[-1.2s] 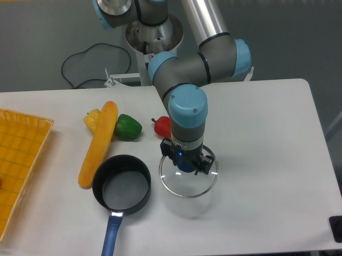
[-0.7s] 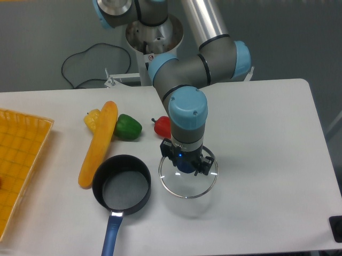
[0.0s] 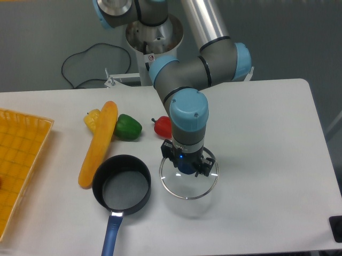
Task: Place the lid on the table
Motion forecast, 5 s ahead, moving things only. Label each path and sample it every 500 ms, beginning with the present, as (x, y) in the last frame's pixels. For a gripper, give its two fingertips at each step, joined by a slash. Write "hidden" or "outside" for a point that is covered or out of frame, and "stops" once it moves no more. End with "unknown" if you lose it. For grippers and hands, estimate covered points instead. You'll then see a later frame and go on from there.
glass lid with blue knob: (189, 173) (195, 177) (206, 178) (209, 182) (208, 184) (207, 185) stops
gripper: (194, 173)/(180, 166) (201, 177)/(187, 170) (214, 180)/(199, 173) (216, 181)/(202, 175) (214, 184)/(199, 177) stops

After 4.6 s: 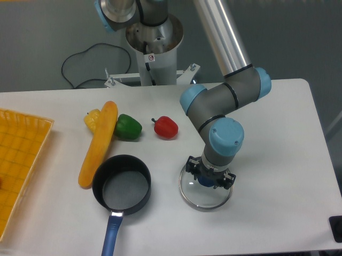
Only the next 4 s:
gripper: (213, 185)/(198, 178) (213, 186)/(198, 179) (213, 186)/(198, 179) (213, 186)/(197, 179) (213, 186)/(197, 179) (214, 186)/(196, 178) (214, 186)/(196, 178) (215, 187)/(195, 178) (221, 190)/(195, 178)

